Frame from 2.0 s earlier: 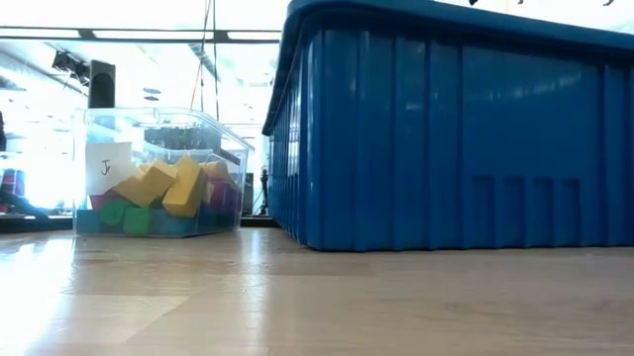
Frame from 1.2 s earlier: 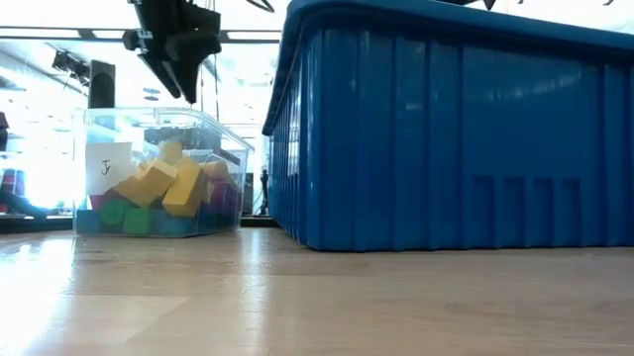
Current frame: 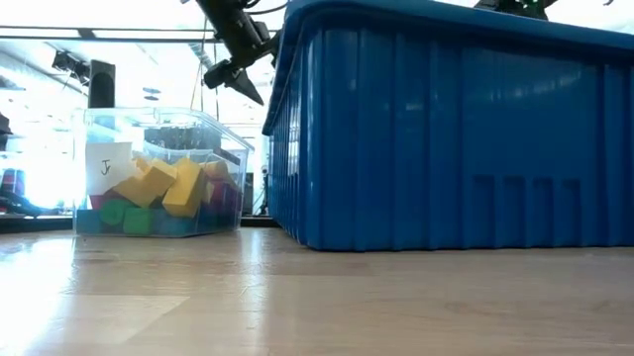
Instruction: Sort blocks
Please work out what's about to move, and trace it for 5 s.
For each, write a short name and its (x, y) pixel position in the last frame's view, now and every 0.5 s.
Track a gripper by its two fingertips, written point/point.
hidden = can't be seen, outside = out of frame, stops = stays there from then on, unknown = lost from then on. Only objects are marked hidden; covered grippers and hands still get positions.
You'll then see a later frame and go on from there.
blue plastic bin: (451, 136) (451, 136) (454, 135) (412, 150) (376, 161) (367, 157) (357, 154) stops
clear plastic box of blocks: (160, 173) (160, 173) (160, 173) (160, 173) (158, 173) (153, 173) (148, 173) stops
robot's left gripper: (264, 104)/(291, 91) (266, 126)/(295, 117) (282, 122)/(296, 117) (270, 109)/(281, 106) (266, 140)/(275, 137) (254, 130)/(268, 127) (264, 66)/(277, 58) outside outside outside (274, 37)/(275, 37)
robot's right gripper: (464, 119)/(483, 119) (467, 146)/(486, 147) (469, 146)/(477, 147) (442, 121)/(450, 123) (425, 142)/(431, 144) (407, 126)/(421, 130) (411, 65)/(424, 73) outside outside (459, 9)/(459, 10) (405, 31)/(405, 31)

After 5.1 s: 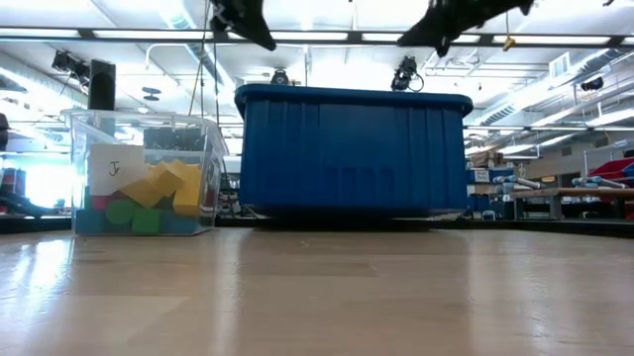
blue plastic bin: (353, 152) (354, 154) (359, 157) (363, 159) (364, 160) (364, 161) (369, 157) (376, 152) (379, 148) (372, 145) (363, 139)
robot's left gripper: (274, 48)/(275, 48) (294, 93)/(300, 84) (307, 92)/(312, 78) (321, 75)/(324, 54) (331, 47)/(336, 27) (308, 95)/(315, 91) (342, 102)/(347, 87) (383, 86)/(388, 67) (374, 84)/(381, 68) (364, 79)/(372, 68) (353, 62)/(360, 57)
robot's right gripper: (399, 42)/(399, 42) (412, 101)/(411, 107) (429, 104)/(425, 116) (465, 89)/(457, 109) (463, 71)/(453, 93) (391, 80)/(396, 85) (383, 134)/(394, 135) (384, 170)/(397, 166) (399, 188)/(408, 178) (414, 196)/(413, 184) (406, 202)/(403, 191)

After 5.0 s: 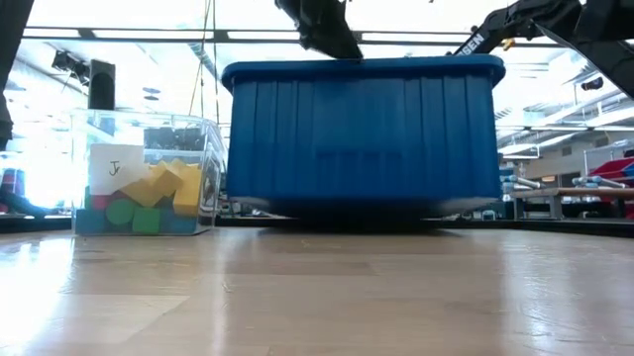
blue plastic bin: (363, 139) (365, 156) (365, 158) (371, 155) (375, 153) (379, 152) stops
robot's left gripper: (353, 62)/(360, 57) (338, 57)/(348, 55) (337, 118)/(345, 110) (371, 97)/(377, 81) (380, 98)/(387, 82) (380, 98)/(387, 83) (345, 52)/(353, 44) outside outside outside (243, 27)/(248, 24)
robot's right gripper: (406, 202)/(403, 191) (403, 202)/(400, 190) (388, 187)/(395, 180) (369, 179)/(384, 181) (391, 211)/(406, 210) (392, 218)/(400, 217) (369, 122)/(373, 126) outside/(379, 10) outside outside (377, 11)/(377, 41)

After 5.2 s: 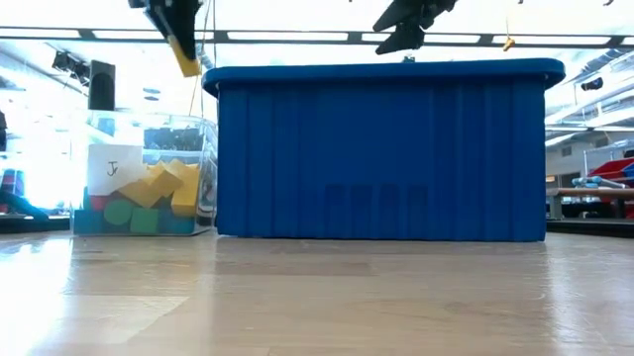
blue plastic bin: (382, 150) (382, 150) (382, 150) (384, 151) (386, 151) (378, 153) (367, 155) (356, 158) stops
yellow cylinder block: (184, 55) (140, 116) (87, 175) stops
robot's left gripper: (186, 58)/(192, 59) (161, 82)/(176, 87) (243, 18)/(246, 7) (296, 26)/(295, 15) (313, 77)/(314, 74) (312, 92)/(317, 94) (306, 101)/(312, 106) (316, 63)/(323, 62) (294, 27)/(296, 21) (222, 43)/(222, 42) (201, 30)/(200, 28)
robot's right gripper: (375, 29)/(378, 52) (377, 38)/(379, 59) (388, 19)/(389, 47) (455, 17)/(425, 56) (471, 100)/(448, 106) (443, 115)/(431, 111) (411, 120)/(410, 111) (421, 83)/(422, 82) (457, 15)/(449, 41) (458, 12)/(450, 40) (447, 24)/(440, 42)

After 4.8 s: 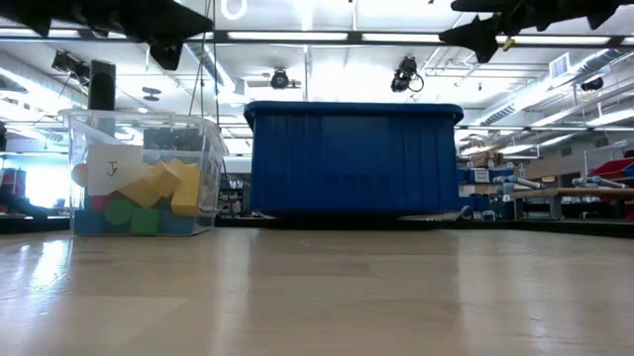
robot's left gripper: (215, 28)/(214, 26) (190, 50)/(190, 48) (171, 53)/(170, 52) (161, 53)/(160, 52) (163, 56)/(162, 54) (164, 57)/(163, 55) (165, 73)/(164, 71) (169, 82)/(168, 80) stops
robot's right gripper: (452, 8)/(441, 37) (449, 31)/(447, 37) (455, 49)/(455, 50) (475, 57)/(475, 57) (482, 94)/(482, 94) (485, 94)/(485, 94) (487, 107)/(487, 107) stops

